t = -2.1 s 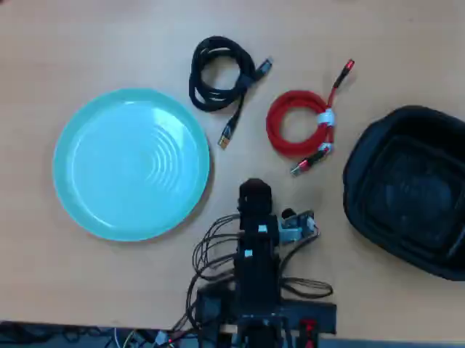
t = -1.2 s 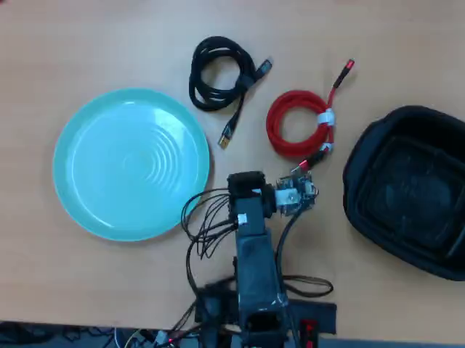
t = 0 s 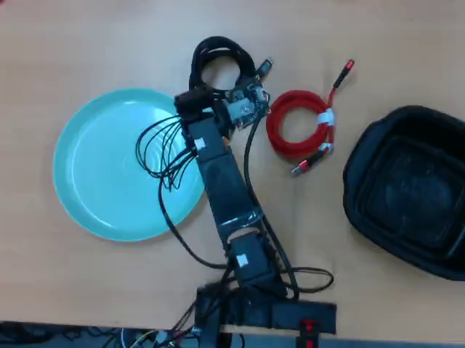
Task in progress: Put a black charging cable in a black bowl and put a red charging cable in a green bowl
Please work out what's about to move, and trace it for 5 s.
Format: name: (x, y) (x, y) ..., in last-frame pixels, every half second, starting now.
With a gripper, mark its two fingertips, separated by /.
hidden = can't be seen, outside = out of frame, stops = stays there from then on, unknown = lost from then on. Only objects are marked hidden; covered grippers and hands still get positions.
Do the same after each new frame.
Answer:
black coiled charging cable: (225, 81) (225, 81) (225, 81) (225, 81) (225, 81) (225, 81) (224, 81) (223, 80) (222, 82) (222, 90) (230, 92)
black robot gripper: (198, 106)/(201, 115) (193, 87)/(202, 112) (191, 70)/(204, 109) (203, 64)/(212, 107) (213, 68)/(219, 110) (212, 76)/(219, 113) (212, 79)/(218, 113) (213, 89)/(217, 110) (215, 99)/(217, 109) (219, 105)/(221, 114) (226, 107)/(228, 116)

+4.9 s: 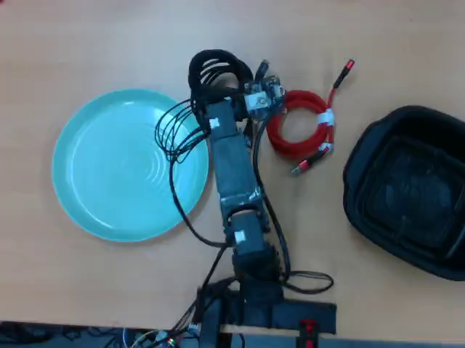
black coiled charging cable: (226, 88) (246, 107) (266, 125) (300, 142) (343, 159) (386, 176) (410, 183) (421, 183) (427, 181) stops
black robot gripper: (222, 104)/(225, 112) (241, 122)/(242, 130) (260, 140)/(260, 149) (290, 157)/(288, 164) (326, 172)/(322, 179) (362, 188)/(356, 193) (387, 191)/(381, 195) (406, 185)/(398, 190) (424, 179)/(409, 186) (442, 170)/(409, 186) (446, 168)/(410, 186)

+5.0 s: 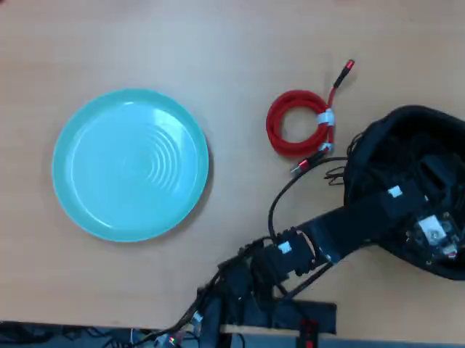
red coiled charging cable: (304, 123) (304, 123) (304, 123) (304, 123) (304, 123) (304, 123) (304, 123) (304, 123) (297, 123) (278, 120) (261, 95)
black robot gripper: (446, 168)/(410, 186) (401, 156)/(374, 178) (330, 134)/(316, 161) (279, 120)/(275, 151) (262, 115)/(261, 147) (267, 115)/(265, 148) (272, 115)/(270, 148) (272, 120)/(270, 146) (272, 130)/(270, 144) (266, 133)/(265, 143) (254, 130)/(254, 139)

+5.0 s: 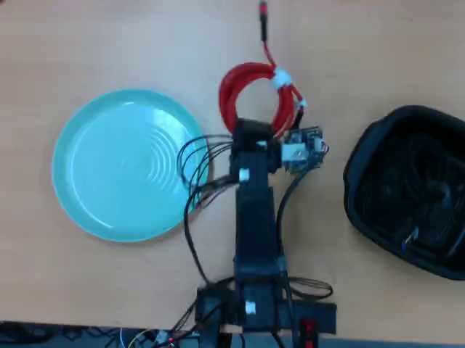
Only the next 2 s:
red coiled charging cable: (261, 95) (166, 110) (141, 118) (117, 126) (97, 132)
black robot gripper: (254, 130)/(254, 139) (178, 145)/(182, 153) (156, 149)/(162, 156) (134, 152)/(141, 159) (117, 155)/(124, 161)

